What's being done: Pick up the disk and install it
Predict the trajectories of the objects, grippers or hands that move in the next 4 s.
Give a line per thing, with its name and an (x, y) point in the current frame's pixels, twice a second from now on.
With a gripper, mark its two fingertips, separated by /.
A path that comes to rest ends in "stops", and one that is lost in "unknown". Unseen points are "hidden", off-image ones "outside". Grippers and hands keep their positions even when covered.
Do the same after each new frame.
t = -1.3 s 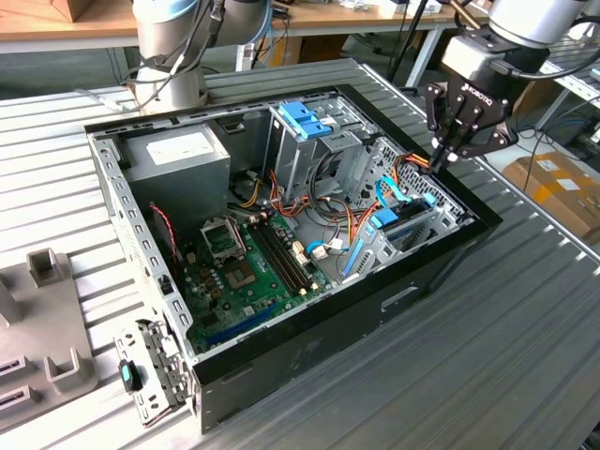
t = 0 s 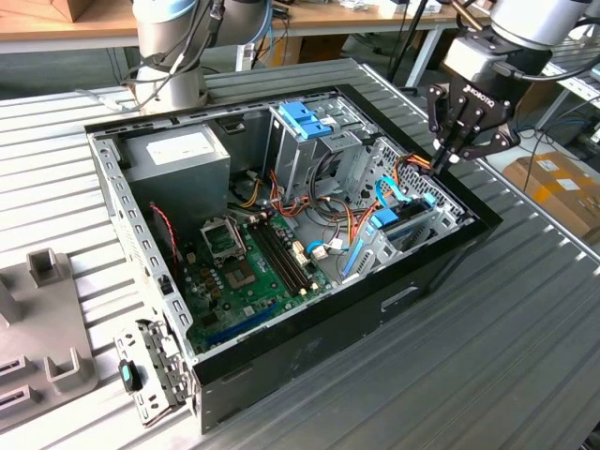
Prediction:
power cable connector with colored wires: (431, 171) (432, 171) (433, 172) (434, 172) (434, 172) (433, 175) (430, 177) (426, 180) (424, 182)
gripper: (438, 165)/(442, 168) (439, 166)/(443, 169) (440, 166)/(443, 169) (441, 167)/(444, 170) (441, 167)/(444, 170) (442, 168)/(445, 171) (437, 172)/(441, 175) (433, 175)/(436, 178) (432, 176)/(435, 179)

